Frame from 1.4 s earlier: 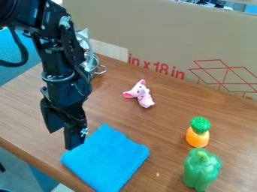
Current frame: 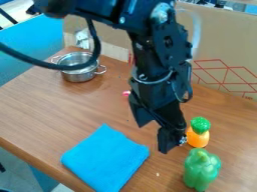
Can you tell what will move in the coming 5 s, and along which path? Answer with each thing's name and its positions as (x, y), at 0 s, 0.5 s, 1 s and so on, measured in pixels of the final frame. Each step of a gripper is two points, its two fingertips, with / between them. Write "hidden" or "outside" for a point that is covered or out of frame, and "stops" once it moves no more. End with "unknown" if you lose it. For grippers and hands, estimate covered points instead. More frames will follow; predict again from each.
green bell pepper: (201, 170) (201, 170) (201, 170) (201, 170) (201, 171) (165, 151) (107, 125) (62, 99) (43, 89) (38, 88) (34, 88)
black robot gripper: (143, 125)/(166, 152) (163, 134)/(186, 163) (183, 143)/(206, 174) (195, 150)/(209, 168) (200, 156)/(205, 164) (161, 135)/(167, 141) (102, 110)/(107, 115) (55, 85)/(59, 88) (36, 74)/(40, 77) (31, 74)/(35, 77) (17, 75)/(26, 79)

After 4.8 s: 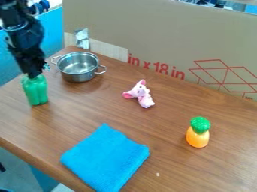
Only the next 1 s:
black robot gripper: (28, 74)/(33, 77) (10, 68)/(25, 74) (28, 59)/(47, 69)

